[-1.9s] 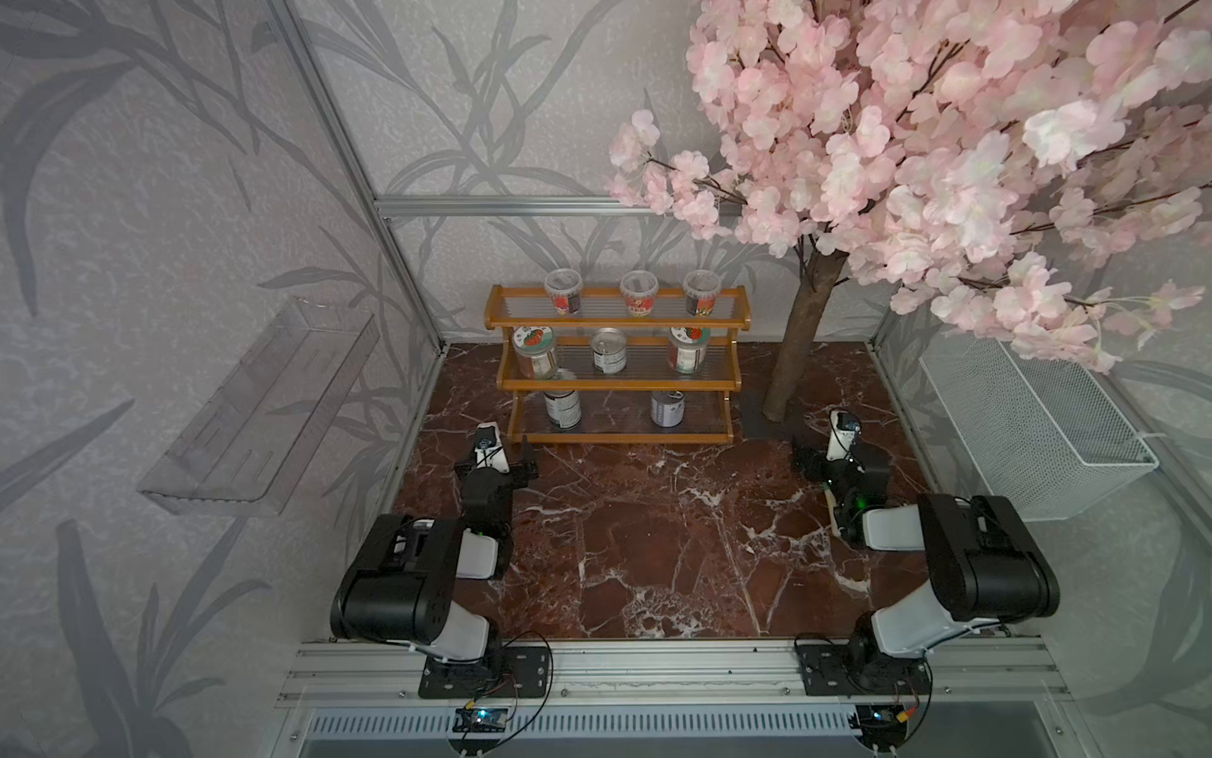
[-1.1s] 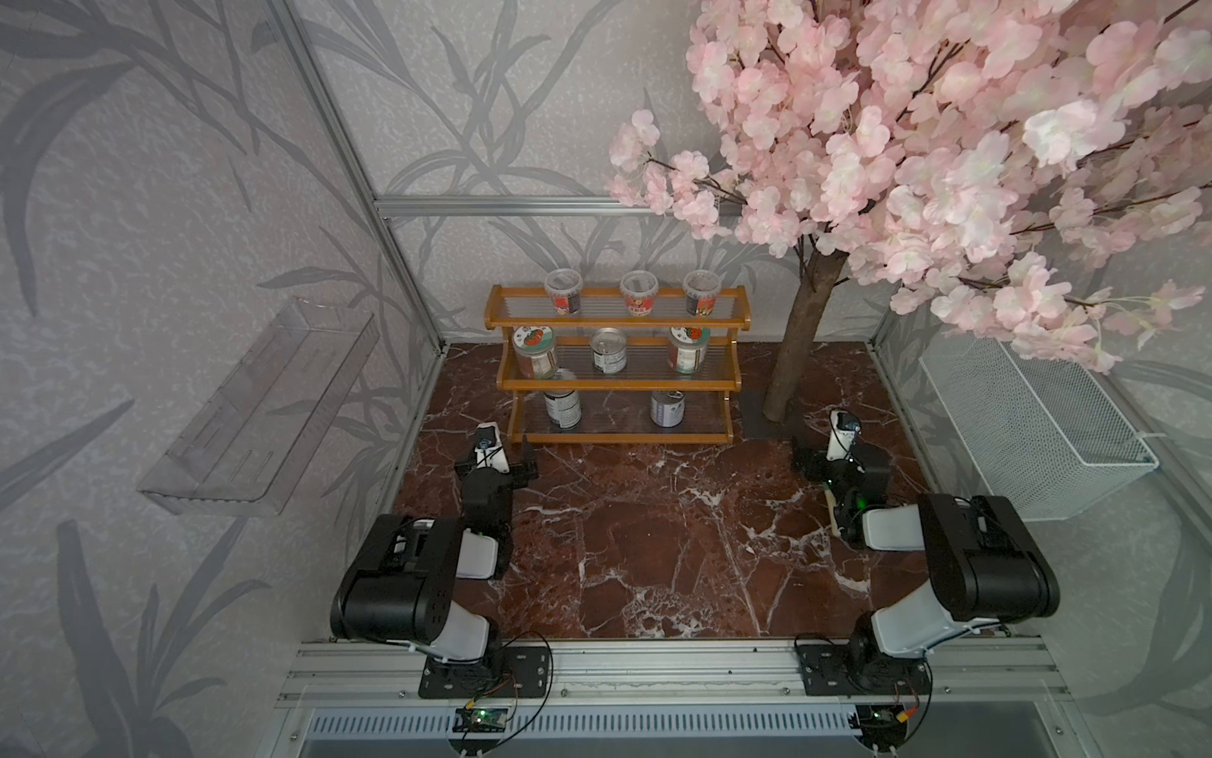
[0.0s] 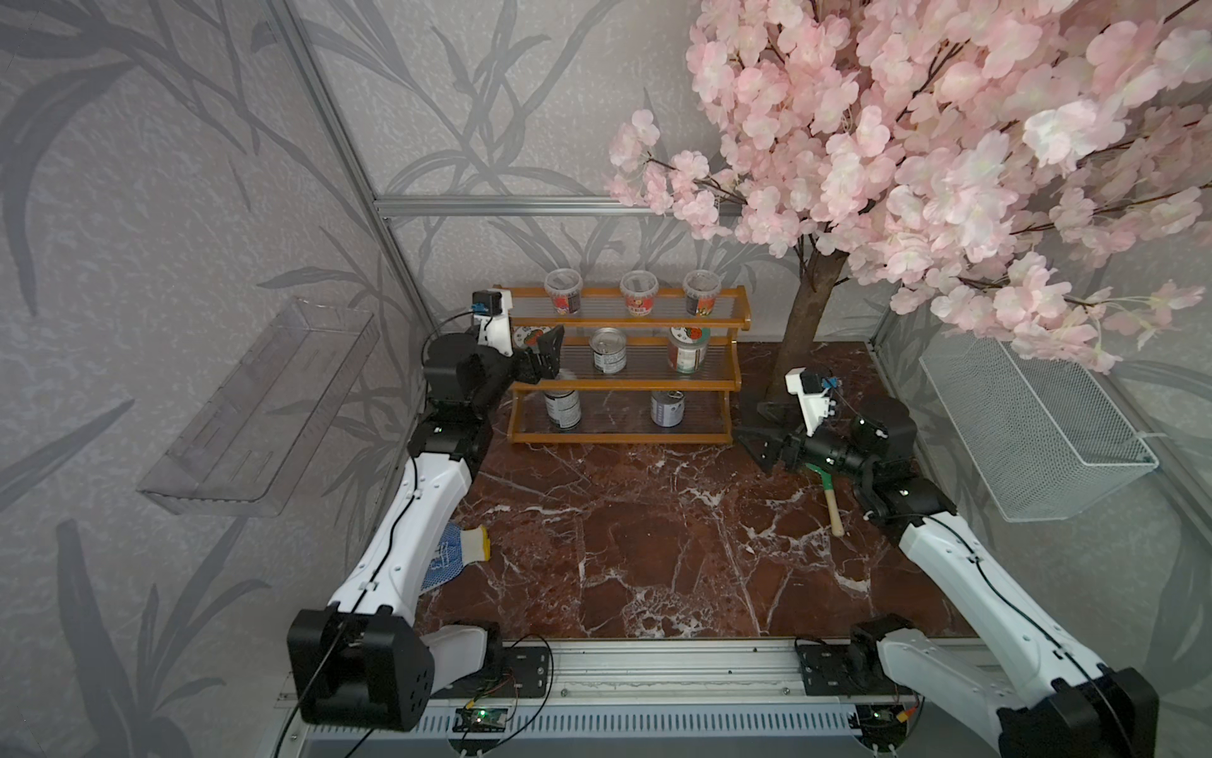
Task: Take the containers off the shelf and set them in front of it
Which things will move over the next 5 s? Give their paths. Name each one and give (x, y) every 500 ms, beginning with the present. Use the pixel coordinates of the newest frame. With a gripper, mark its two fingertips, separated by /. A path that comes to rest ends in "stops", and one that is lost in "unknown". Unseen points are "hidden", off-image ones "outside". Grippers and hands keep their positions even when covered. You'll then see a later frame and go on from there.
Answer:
small clear tub with red label: (562, 292) (562, 292) (562, 292) (562, 292) (561, 291) (559, 301) (567, 365) (576, 428) (583, 485) (570, 472) (566, 474)
robot's left gripper: (513, 321)/(563, 329) (543, 276)/(591, 287) (541, 283)/(588, 292) (548, 280)/(587, 287) (549, 280)/(584, 287) (545, 277)/(580, 284) (566, 336)/(603, 346) (571, 443)/(607, 452) (563, 477)/(598, 482) (548, 466)/(583, 467) (550, 471)/(588, 472)
robot's right gripper: (733, 431)/(758, 407) (724, 415)/(749, 387) (717, 405)/(741, 379) (713, 404)/(738, 379) (713, 403)/(738, 378) (712, 400)/(737, 375) (712, 398)/(737, 372) (709, 409)/(733, 381) (709, 415)/(733, 385) stops

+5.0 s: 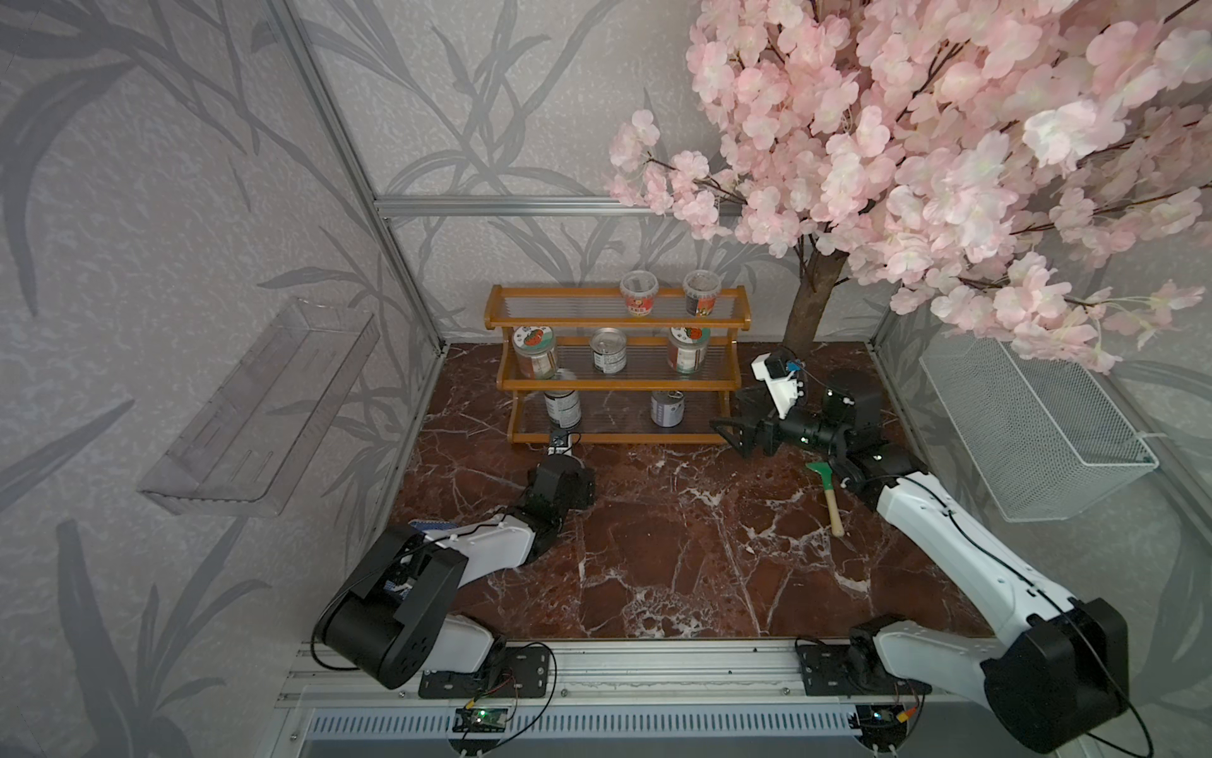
small clear tub with red label: (640, 292) (640, 292) (640, 292) (640, 292) (640, 292) (639, 292) (637, 292) (637, 334) (638, 404) (636, 461) (626, 471)
robot's left gripper: (550, 471)/(588, 472) (536, 433)/(587, 432) (586, 315)/(637, 327) (611, 290)/(659, 304) (616, 282)/(662, 295) (621, 280)/(658, 290) (623, 280)/(657, 290) (625, 285)/(661, 298) (622, 392)/(658, 408) (618, 452)/(652, 465) (608, 464)/(641, 474)
robot's right gripper: (710, 423)/(735, 394) (714, 419)/(740, 392) (718, 405)/(744, 378) stops

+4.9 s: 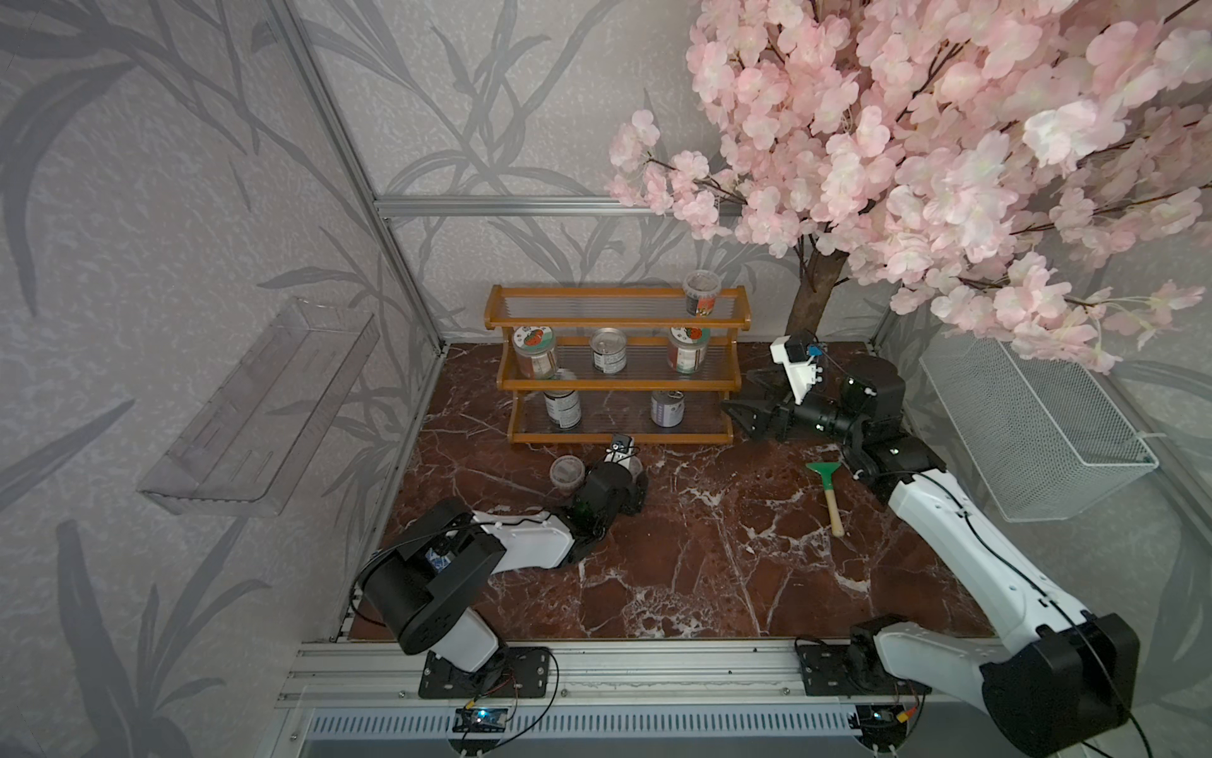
small clear tub with orange label: (703, 292) (703, 292) (703, 292) (703, 292) (703, 292) (703, 292) (703, 292) (699, 294) (695, 290) (697, 300) (691, 372)
robot's left gripper: (610, 464)/(643, 475) (604, 463)/(640, 470) (598, 461)/(641, 470) (598, 413)/(647, 422) (592, 368)/(639, 379) (593, 366)/(638, 378) (592, 359)/(637, 370) (594, 361)/(638, 372) (594, 362)/(638, 374) (592, 365)/(636, 376) (583, 370)/(627, 379)
robot's right gripper: (722, 404)/(748, 375) (721, 404)/(746, 377) (720, 404)/(746, 377) (722, 387)/(751, 365) (702, 327)/(742, 309) (692, 310)/(734, 294) (684, 297)/(726, 280) (681, 297)/(712, 283) (681, 294)/(706, 283) (682, 309)/(707, 294) (679, 385)/(698, 366)

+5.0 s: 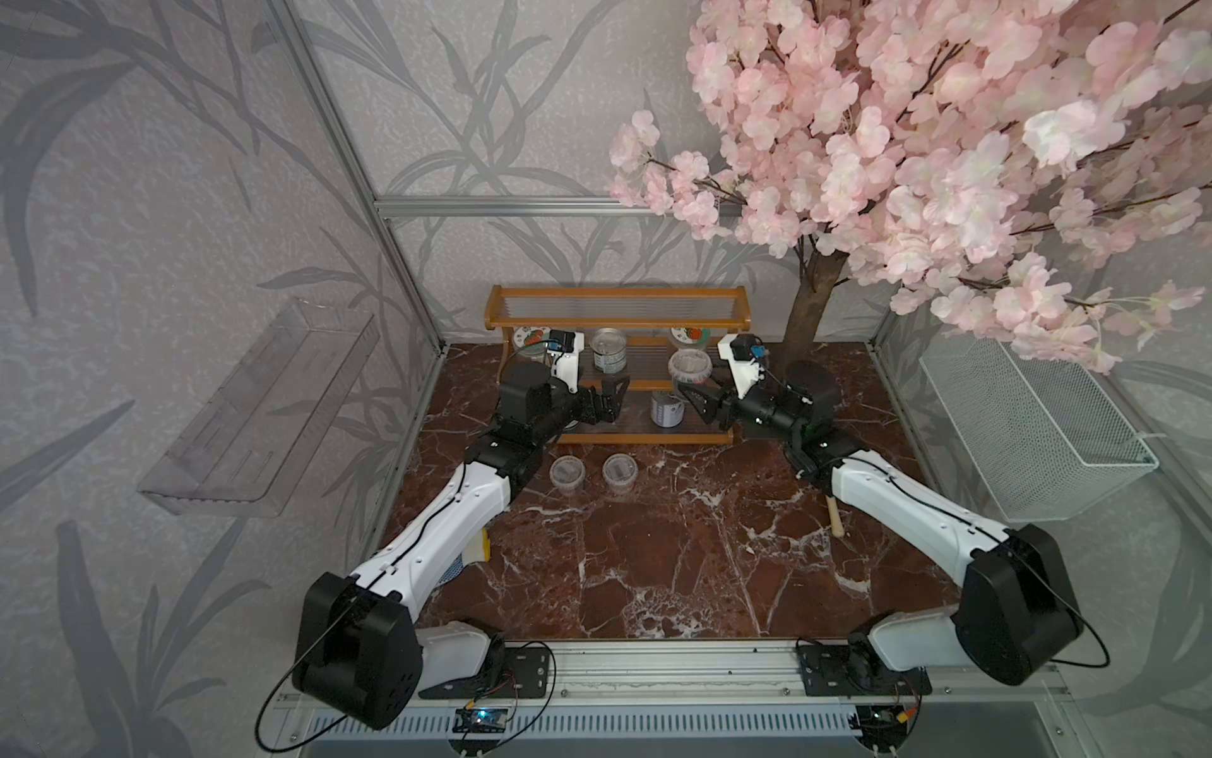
small clear tub with orange label: (691, 371) (683, 412) (674, 454) (671, 471) stops
robot's right gripper: (679, 385)/(698, 366) (672, 454)/(688, 433) (661, 481)/(677, 463) (662, 485)/(679, 465) (662, 493)/(687, 465) (687, 500)/(717, 467) (695, 397)/(736, 376) (679, 372)/(718, 357) (673, 355)/(712, 341) (670, 347)/(710, 332) (669, 340)/(708, 326)

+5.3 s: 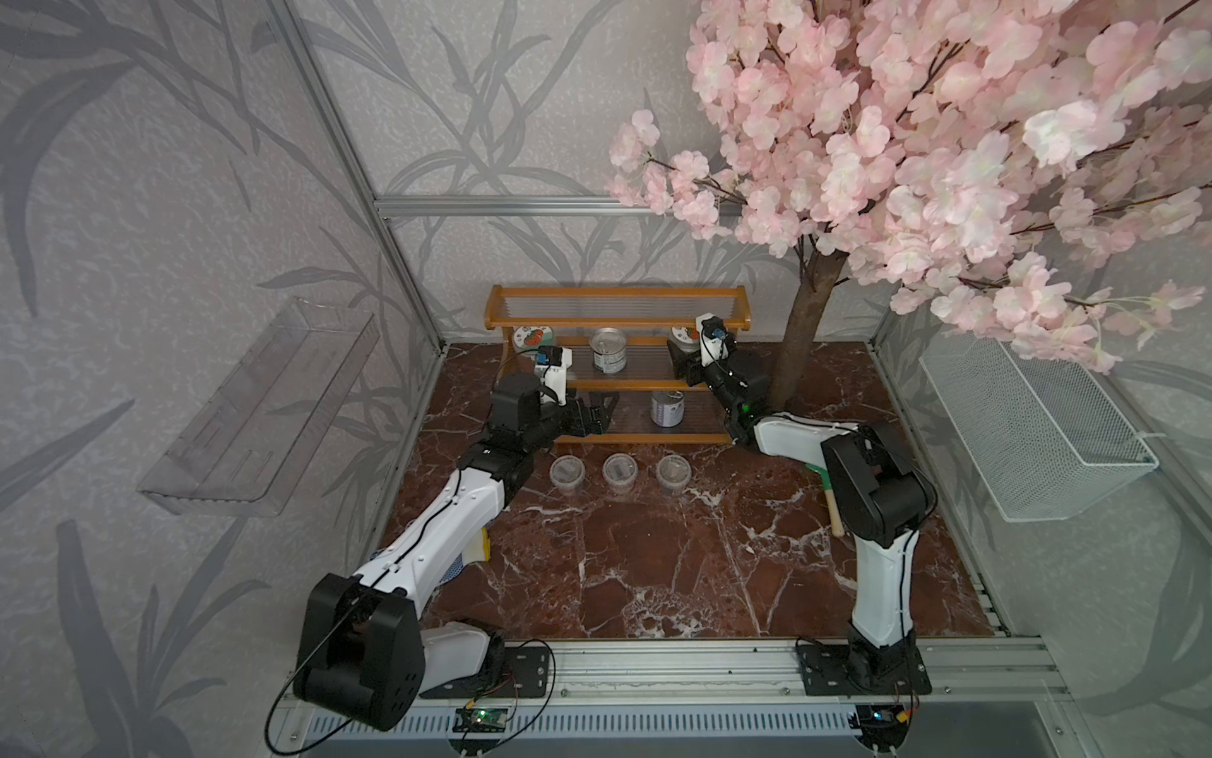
jar with tomato picture lid: (687, 347) (698, 373) (708, 399) (718, 424) (727, 464) stops
robot's left gripper: (576, 391)/(616, 395) (576, 392)/(617, 396) (577, 392)/(617, 396) (578, 395)/(618, 399) (583, 399)/(622, 403) (584, 398)/(622, 402) (585, 398)/(624, 402) (574, 389)/(615, 393) (575, 375)/(622, 381) (580, 361)/(626, 365) (586, 352)/(631, 356)
robot's right gripper: (670, 341)/(705, 327) (668, 350)/(702, 333) (669, 366)/(703, 344) (700, 431)/(735, 405) (709, 474)/(743, 455) (703, 470)/(740, 450) (708, 466)/(748, 445) (721, 457)/(764, 433) (724, 437)/(767, 411) (723, 432)/(765, 404) (725, 429)/(768, 401)

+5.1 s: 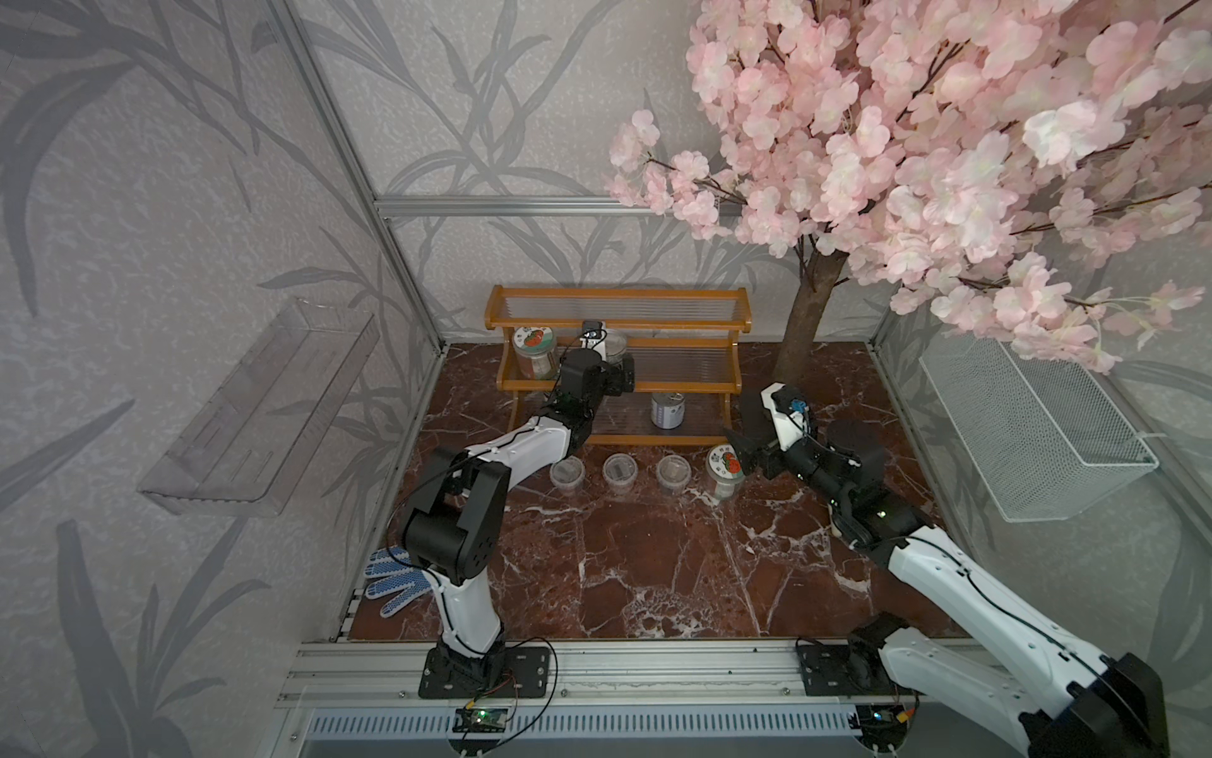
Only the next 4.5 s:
white labelled can: (608, 351) (608, 350) (608, 348) (598, 362) (574, 421) (561, 475) (561, 519) stops
robot's left gripper: (585, 352)/(630, 356) (589, 340)/(627, 344) (592, 337)/(626, 342) (583, 336)/(619, 341) (559, 383)/(599, 388) (543, 479)/(582, 478) (538, 515)/(576, 511) stops
robot's right gripper: (726, 430)/(768, 402) (727, 428)/(770, 399) (730, 426)/(774, 398) (723, 430)/(765, 403) (717, 431)/(755, 402) (711, 426)/(748, 394) (712, 420)/(749, 386) (719, 418)/(756, 385) stops

